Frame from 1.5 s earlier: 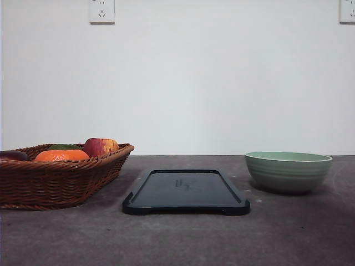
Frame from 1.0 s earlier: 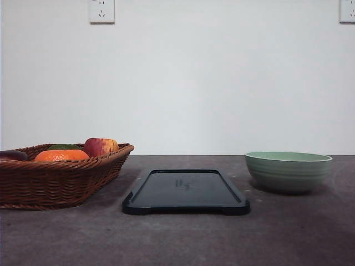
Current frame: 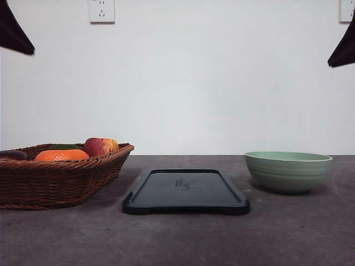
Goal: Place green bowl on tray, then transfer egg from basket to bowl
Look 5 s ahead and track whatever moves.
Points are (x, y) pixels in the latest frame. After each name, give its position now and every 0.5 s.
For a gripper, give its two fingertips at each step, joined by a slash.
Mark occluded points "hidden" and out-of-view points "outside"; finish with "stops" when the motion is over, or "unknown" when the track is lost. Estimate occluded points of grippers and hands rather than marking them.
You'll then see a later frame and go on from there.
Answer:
green bowl: (288, 172) (288, 172) (288, 172) (288, 172) (291, 170) (271, 125) (209, 137) (184, 161) (183, 169) stops
robot's left gripper: (33, 49)/(33, 49) (43, 76)/(57, 66) stops
robot's right gripper: (326, 64)/(327, 65) (310, 77)/(327, 86) (324, 87)/(346, 95) (317, 129)/(338, 134) (321, 170)/(321, 170) (299, 126)/(299, 126) (218, 115)/(218, 115) (207, 156)/(207, 156) (203, 154)/(217, 157) (214, 115)/(228, 118) (271, 99)/(288, 104)

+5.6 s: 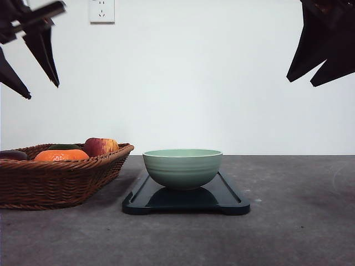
brown egg: hidden hidden hidden hidden hidden hidden hidden (63, 147) (110, 141) (160, 135) (181, 146)
robot's left gripper: (37, 96)/(56, 87) (54, 140)/(75, 135) (53, 165)/(76, 160) (54, 172)/(76, 168) (57, 174)/(79, 170) (56, 182)/(77, 178) (62, 181)/(71, 179) (65, 159)/(73, 157) (109, 97)/(116, 95) (171, 129)/(178, 127) (190, 161)/(198, 160)
robot's right gripper: (284, 81)/(301, 85) (284, 81)/(301, 85) (284, 81)/(301, 85) (281, 76)/(297, 80) (279, 73)/(295, 77) stops

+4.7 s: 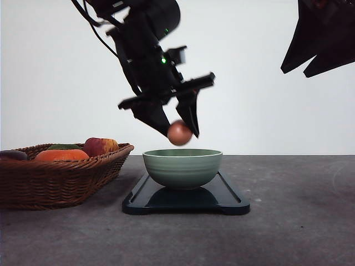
brown egg: (180, 133) (182, 157) (183, 163) (182, 164) hidden hidden hidden hidden hidden hidden hidden
robot's left gripper: (187, 140)/(194, 138) (191, 173)/(199, 172) (189, 173)/(197, 172) (188, 175)/(198, 175) (181, 177)/(204, 176) (179, 146)/(202, 144) (133, 80)/(156, 75) (43, 84)/(70, 78) outside/(4, 82) outside outside
robot's right gripper: (279, 72)/(295, 76) (279, 72)/(295, 76) (279, 72)/(295, 76) (279, 72)/(295, 76) (279, 72)/(295, 76) (279, 72)/(295, 76) (280, 74)/(296, 78) (284, 78)/(300, 82) (304, 65)/(321, 69) (314, 71)/(315, 71) (312, 68)/(313, 68)

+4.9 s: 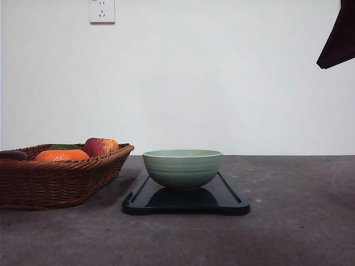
robot's right gripper: (312, 68)/(313, 68) (312, 68)/(313, 68) (312, 68)/(313, 68) (312, 68)/(313, 68) (354, 81)/outside outside outside stops

